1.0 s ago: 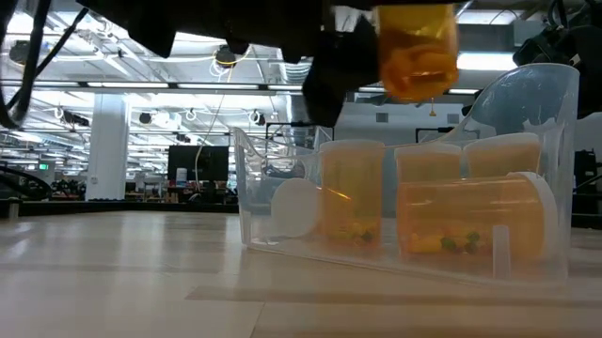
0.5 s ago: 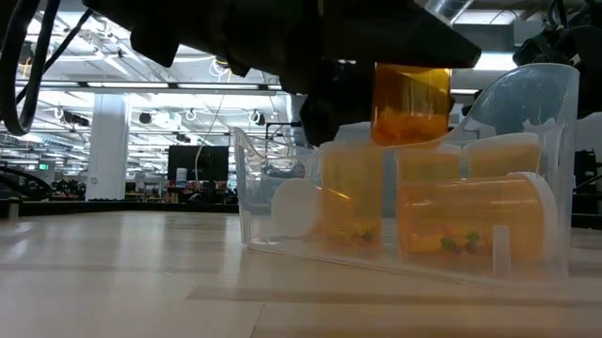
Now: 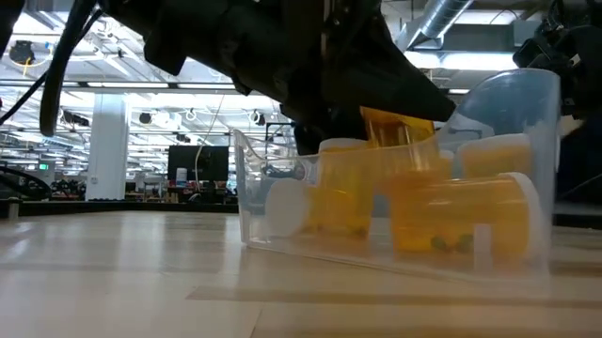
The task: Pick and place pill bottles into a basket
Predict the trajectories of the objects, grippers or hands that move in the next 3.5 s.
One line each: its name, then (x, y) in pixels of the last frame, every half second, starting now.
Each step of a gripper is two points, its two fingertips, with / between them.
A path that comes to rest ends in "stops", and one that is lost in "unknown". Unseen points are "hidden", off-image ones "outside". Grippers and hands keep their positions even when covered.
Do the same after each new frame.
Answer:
orange pill bottle with white cap: (403, 149) (406, 157) (400, 163) stops
orange pill bottle with white cap: (466, 222) (449, 219) stops
orange pill bottle with white cap: (495, 192) (476, 194) stops
orange pill bottle with white cap: (420, 197) (408, 200) stops
robot's left gripper: (426, 151)/(452, 125) (427, 140)/(453, 115) (439, 112)/(467, 84) (436, 42)/(462, 8) (326, 30)/(336, 2) (227, 61)/(225, 40) (167, 76)/(153, 54) (149, 80)/(130, 57)

